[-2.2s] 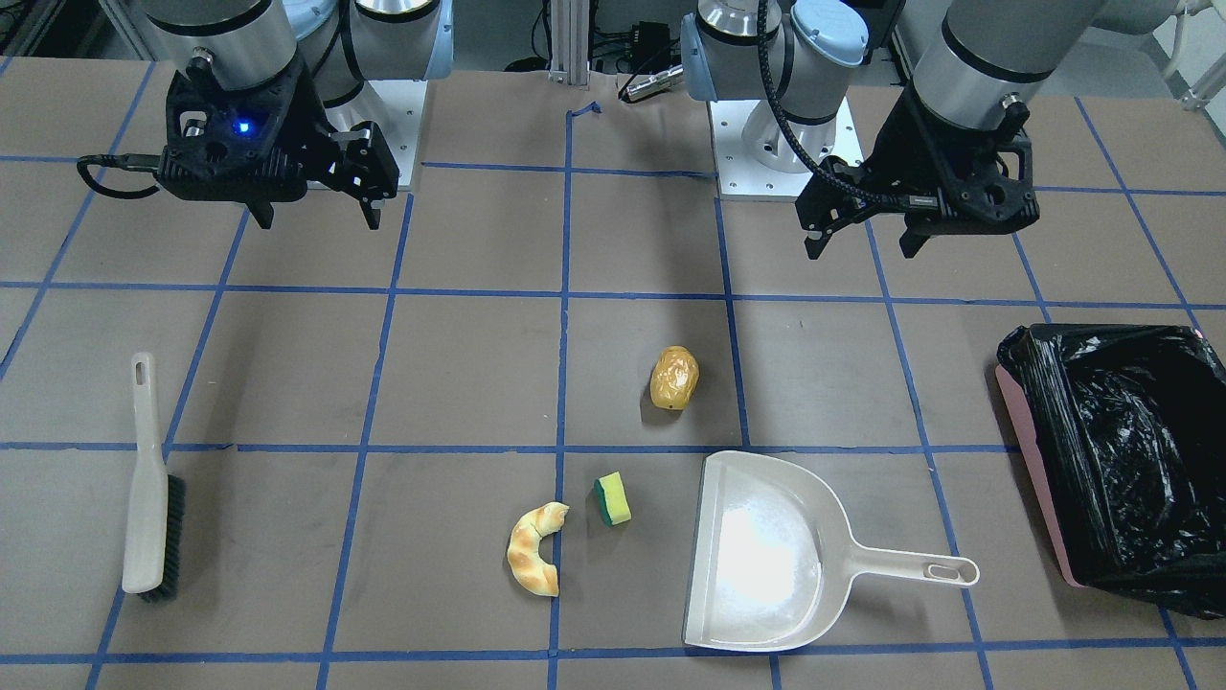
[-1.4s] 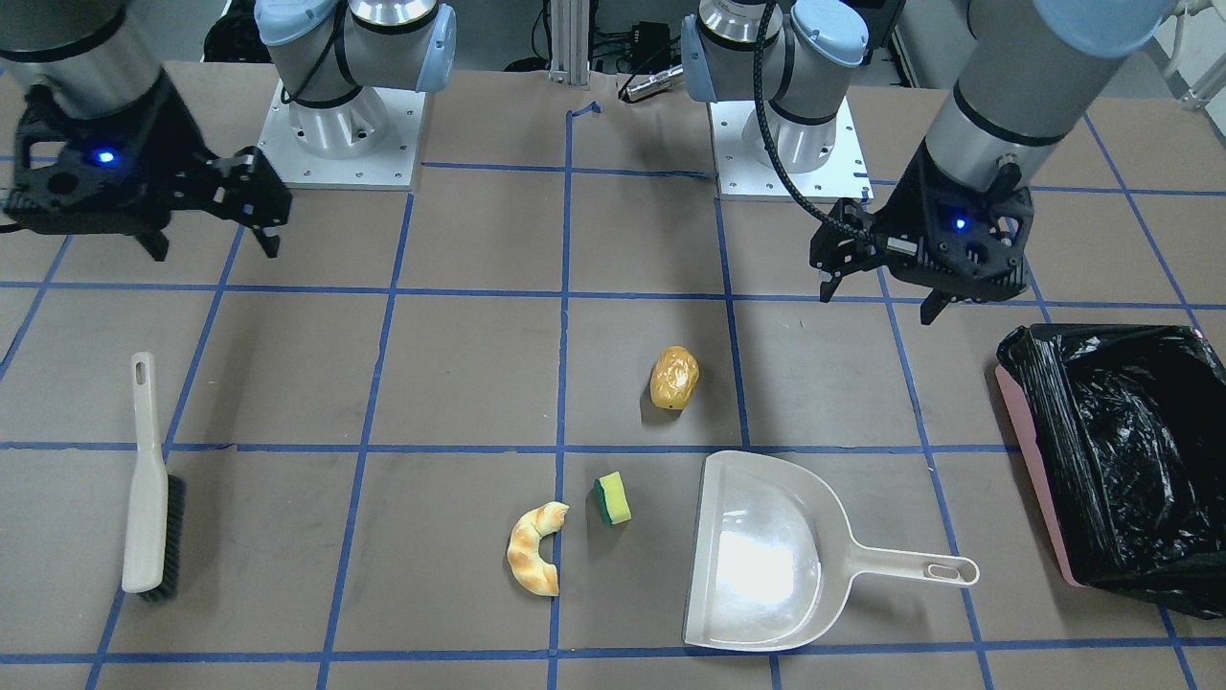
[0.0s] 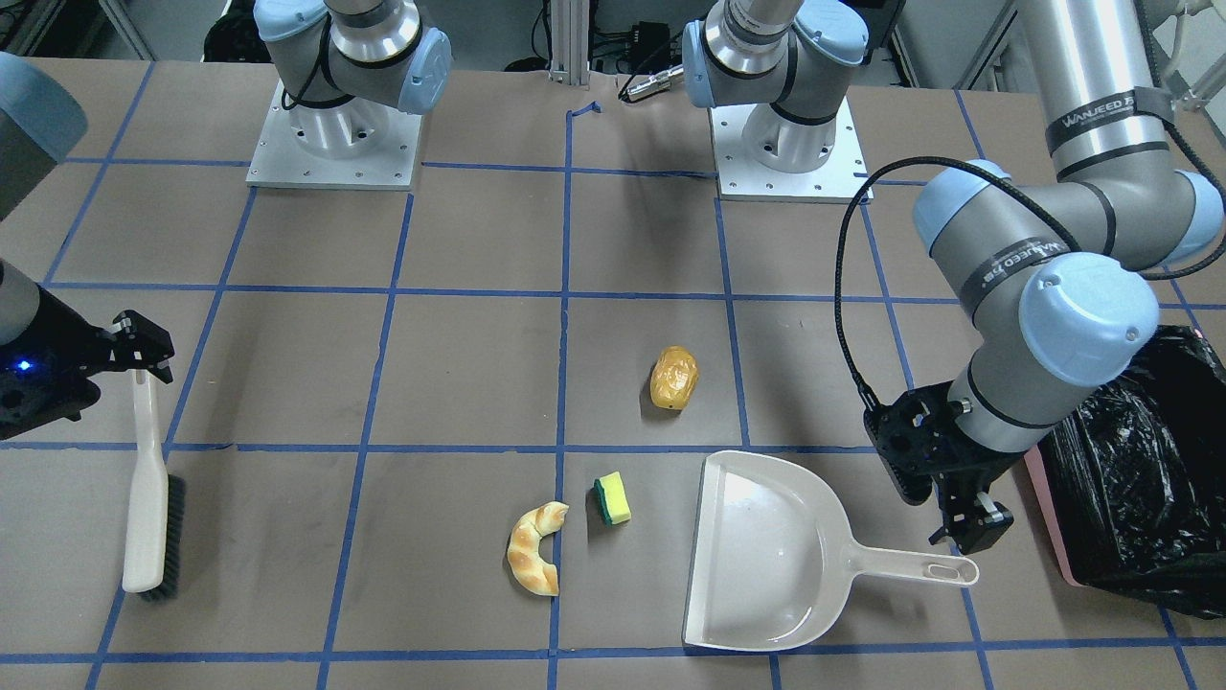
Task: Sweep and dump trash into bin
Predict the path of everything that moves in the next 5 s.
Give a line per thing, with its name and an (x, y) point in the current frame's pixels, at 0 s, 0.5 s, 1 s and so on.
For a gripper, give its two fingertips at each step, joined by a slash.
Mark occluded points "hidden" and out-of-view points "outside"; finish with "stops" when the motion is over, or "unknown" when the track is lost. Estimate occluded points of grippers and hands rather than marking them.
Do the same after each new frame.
white hand brush with dark bristles: (149, 487) (149, 487) (150, 487) (157, 494) (163, 501) (226, 506) (338, 510) (417, 508) (469, 501) (522, 495) (580, 502)
curved croissant: (534, 548) (534, 548) (534, 548) (534, 548) (534, 548) (534, 548) (534, 548) (539, 548) (548, 548) (558, 549) (611, 557)
robot's left gripper: (932, 540)/(890, 464) (917, 581)/(890, 503) (899, 592)/(877, 515) (885, 600)/(864, 524) (867, 599)/(850, 526) (850, 586)/(840, 539) (839, 561)/(837, 554) stops
robot's right gripper: (166, 379)/(80, 413) (163, 391)/(84, 420) (179, 387)/(106, 413) (168, 398)/(131, 411) (161, 402)/(138, 408) (231, 416)/(209, 420) (365, 412)/(343, 414) (457, 404)/(436, 404) (509, 414)/(490, 413) (556, 402)/(536, 399) (622, 410)/(603, 404)

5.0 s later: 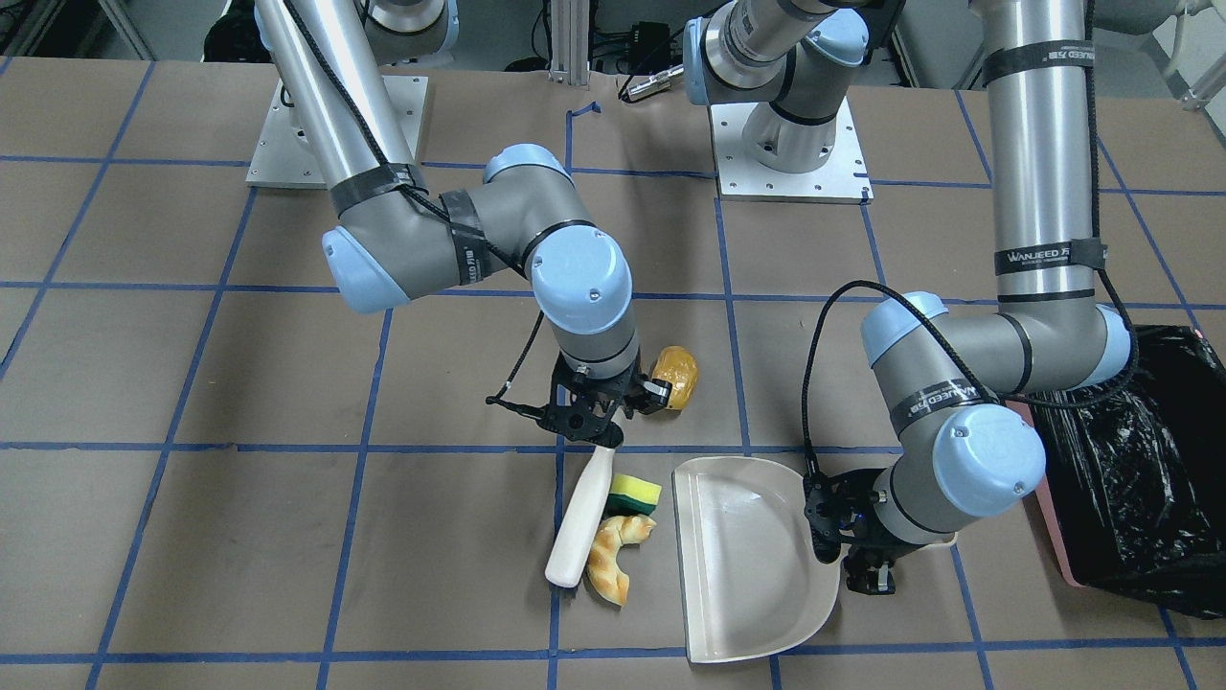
white hand brush with dark bristles: (584, 502) (636, 508) (687, 513) (713, 499) (728, 473) (726, 443) (704, 420) (662, 451) (621, 482) (598, 500) (585, 509)
curved croissant: (615, 558) (647, 574) (678, 590) (687, 589) (689, 574) (680, 560) (665, 548) stops
yellow and green sponge: (634, 495) (690, 557) (743, 617) stops
robot's right gripper: (627, 411)/(608, 405) (701, 423)/(683, 416) (745, 424)/(725, 416) (776, 413)/(756, 404) (797, 394)/(778, 383) (806, 367)/(787, 357) (760, 333)/(741, 324) (699, 341)/(679, 334) (635, 382)/(614, 378) (596, 415)/(575, 413) (599, 410)/(579, 408)

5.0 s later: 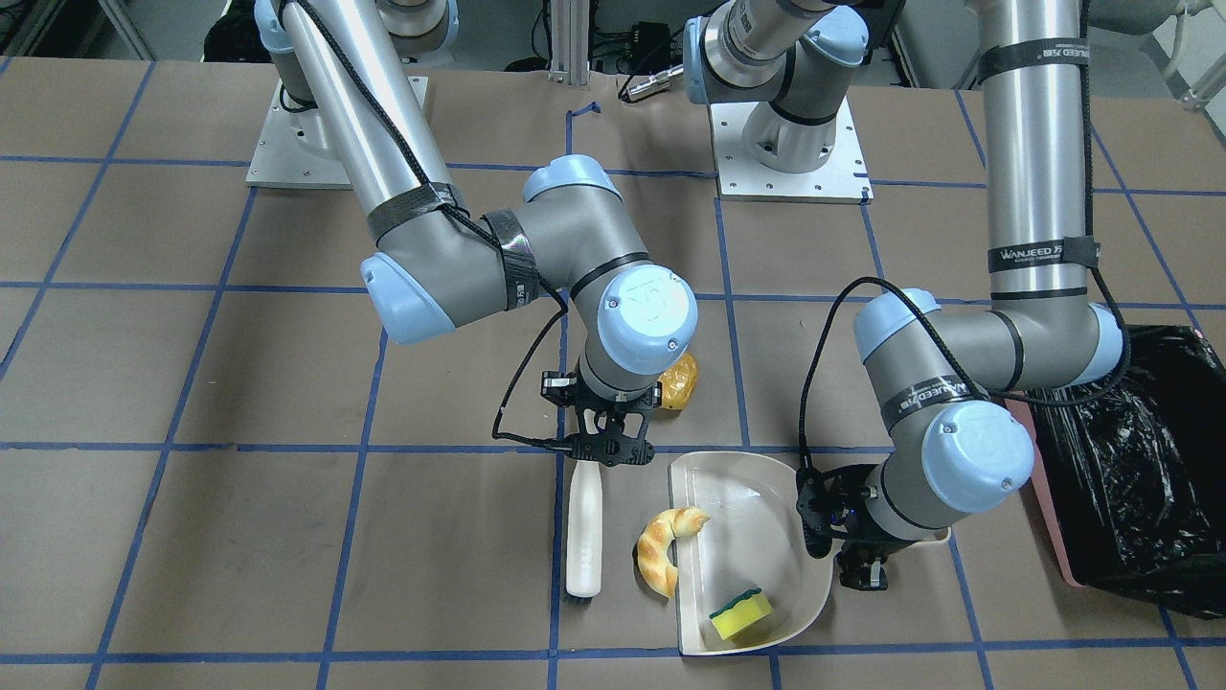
white hand brush with dark bristles: (584, 510) (615, 505) (647, 501) (648, 493) (617, 481) (609, 438) (606, 387) (633, 371) (666, 360) (698, 351) (719, 350)
white dustpan: (776, 552) (776, 552) (776, 552) (781, 550) (793, 545) (819, 513) (848, 474) (840, 446) (826, 421) (813, 397) (818, 402)
curved croissant: (665, 548) (675, 547) (686, 547) (704, 546) (729, 545) (760, 514) (794, 475) (793, 449) (786, 425) (780, 403) (786, 408)
yellow and green sponge: (739, 613) (739, 613) (739, 613) (744, 612) (755, 608) (784, 575) (819, 533) (814, 505) (802, 479) (791, 454) (797, 459)
golden brown potato: (672, 378) hidden hidden hidden (695, 381) (694, 380) (692, 378) (703, 386) (717, 395) (730, 405) (739, 420)
robot's left gripper: (827, 552)/(826, 544) (827, 552)/(825, 545) (827, 551)/(825, 544) (827, 551)/(826, 544) (840, 551)/(839, 544) (893, 547)/(892, 540) (904, 484)/(903, 478) (871, 419)/(870, 413) (857, 404)/(855, 398) stops
robot's right gripper: (601, 409)/(581, 407) (636, 399)/(617, 396) (690, 404)/(671, 400) (714, 406)/(694, 401) (652, 377)/(630, 373) (615, 324)/(595, 319) (640, 299)/(621, 294) (669, 273)/(652, 268) (683, 271)/(666, 266) (732, 286)/(715, 281) (759, 283)/(741, 278)

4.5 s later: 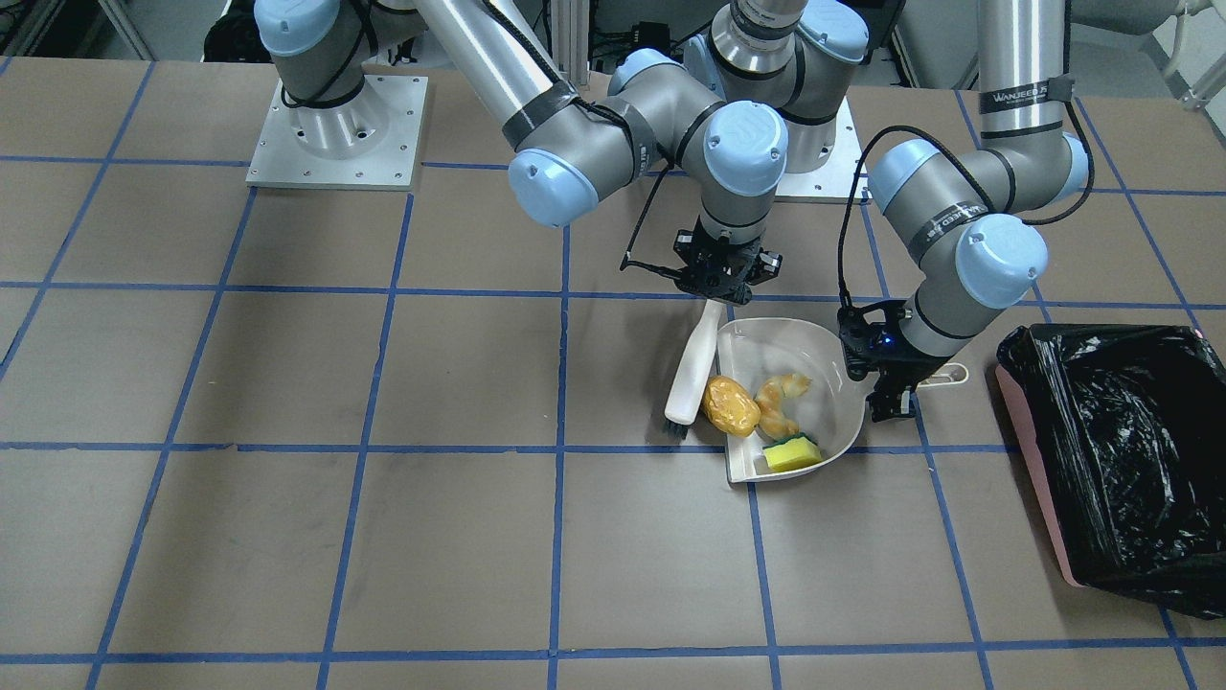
white hand brush with dark bristles: (697, 351) (718, 350) (728, 346) (717, 338) (703, 353) (688, 379) (677, 403) (695, 411) (713, 418) (730, 425) (741, 407)
curved croissant: (780, 402) (785, 408) (789, 413) (788, 417) (787, 418) (787, 418) (788, 418) (792, 417) (795, 417) (799, 416) (806, 413)
golden brown potato: (730, 404) (739, 419) (743, 431) (736, 437) (734, 439) (734, 439) (735, 438) (743, 435) (752, 431) (761, 427) (771, 422)
robot's right gripper: (729, 285)/(712, 280) (758, 283)/(740, 278) (776, 274)/(758, 270) (760, 266)/(742, 260) (726, 258)/(708, 252) (697, 283)/(679, 281) (667, 321)/(649, 320) (669, 353)/(651, 352) (692, 363)/(674, 363) (725, 339)/(707, 337) (756, 317)/(738, 315)

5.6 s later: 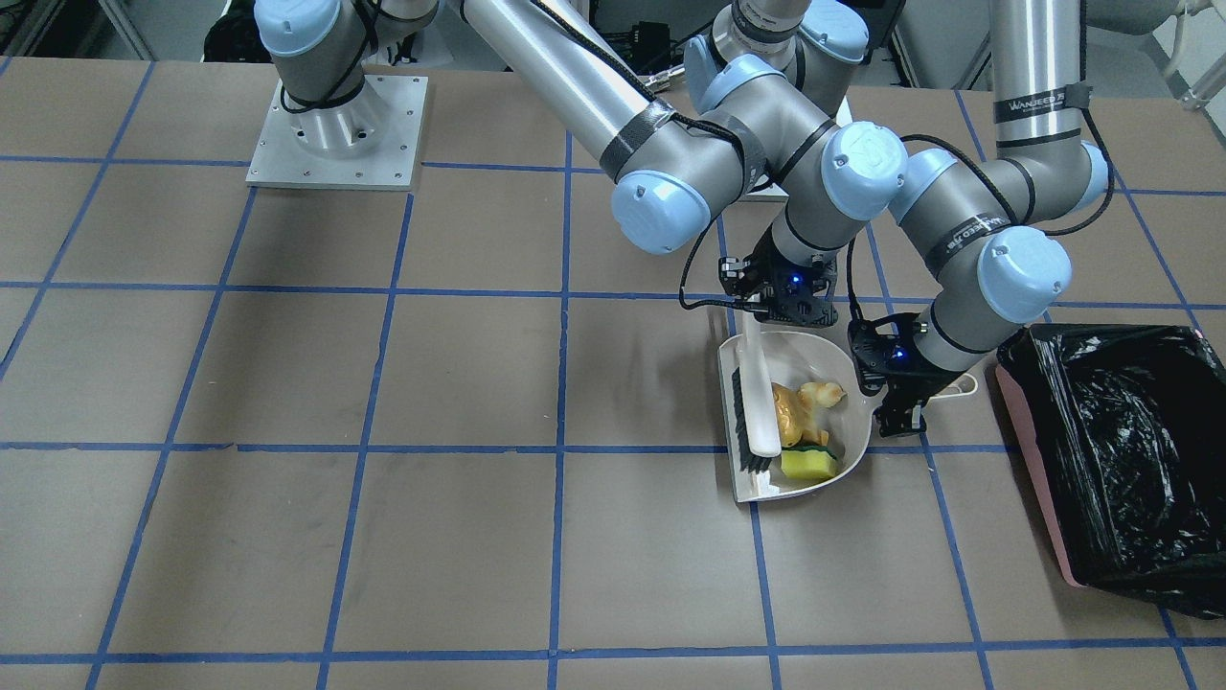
white hand brush with dark bristles: (753, 387) (714, 393) (674, 400) (635, 406) (461, 435) (260, 459) (193, 491) (144, 515) (125, 521) (129, 518) (136, 515)
white dustpan: (820, 412) (822, 415) (824, 418) (825, 421) (917, 420) (1084, 400) (1159, 359) (1213, 325) (1221, 308) (1219, 339) (1216, 375)
curved croissant: (814, 410) (816, 413) (818, 415) (820, 418) (908, 411) (1071, 388) hidden hidden (1214, 368) (1176, 405) (1134, 447)
yellow and green sponge: (806, 464) (811, 468) (816, 471) (821, 475) (933, 472) (1123, 453) hidden hidden hidden hidden (1186, 504)
golden brown potato: (784, 416) (780, 420) (777, 425) (774, 429) (877, 431) (1053, 413) (1152, 385) (1200, 384) (1130, 452) (1115, 475) (1106, 492)
robot's left gripper: (863, 416)/(862, 411) (857, 418)/(855, 412) (854, 420)/(853, 414) (867, 423)/(865, 417) (944, 415)/(940, 408) (1112, 378)/(1106, 372) outside outside outside outside outside
robot's right gripper: (755, 304)/(737, 303) (728, 310)/(711, 308) (700, 310)/(683, 309) (637, 317)/(617, 316) (501, 322)/(477, 320) (316, 359)/(291, 356) (208, 406)/(184, 404) (181, 428)/(158, 429) (164, 434)/(142, 434) (168, 433)/(146, 433) (173, 430)/(152, 430)

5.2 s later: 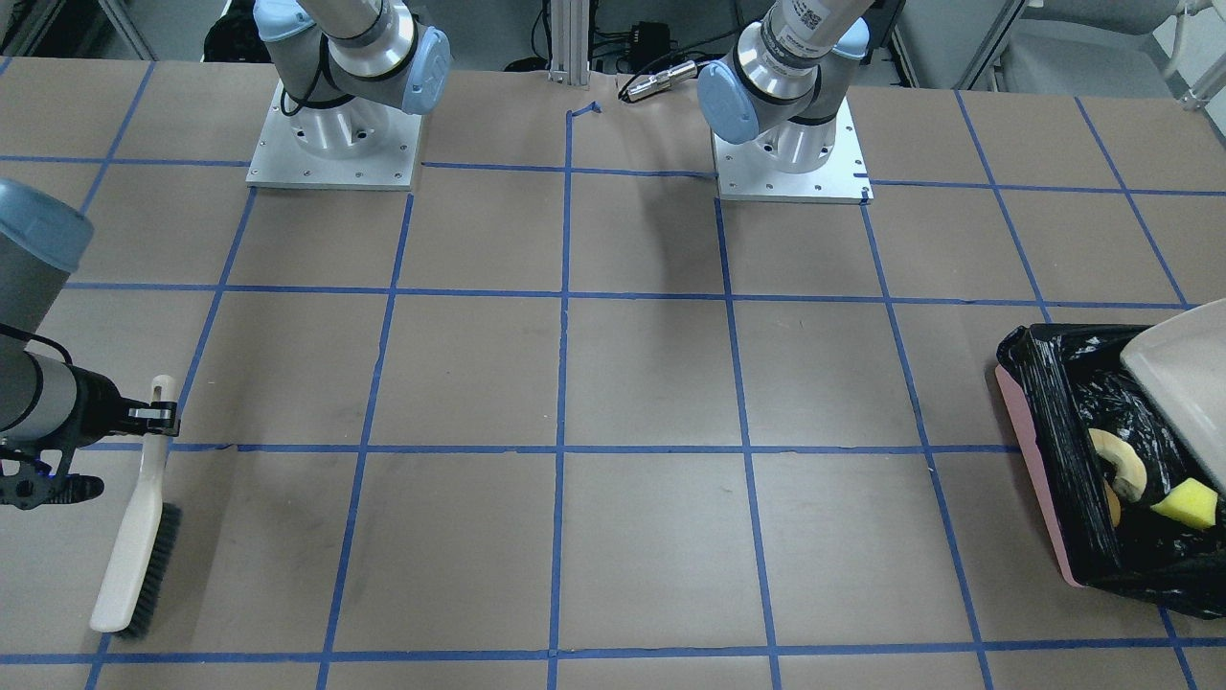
white dustpan: (1214, 387) (1084, 440) (953, 493) (822, 546) (807, 552) stops
robot's left gripper: outside (1158, 492)/(1153, 484) (974, 540)/(972, 531) (873, 559)/(872, 551) (858, 561)/(857, 554) (855, 563)/(852, 548) (868, 581)/(858, 521) (900, 538)/(874, 472) (940, 419)/(876, 356) (938, 312)/(847, 275) (884, 266)/(790, 255)
robot's right gripper: (178, 428)/(156, 428) (178, 428)/(153, 428) (190, 426)/(117, 424) (162, 410)/(80, 404) (194, 354)/(103, 345) (301, 297)/(204, 293) (340, 284)/(246, 284) (353, 279)/(261, 282) (349, 267)/(255, 269) stops

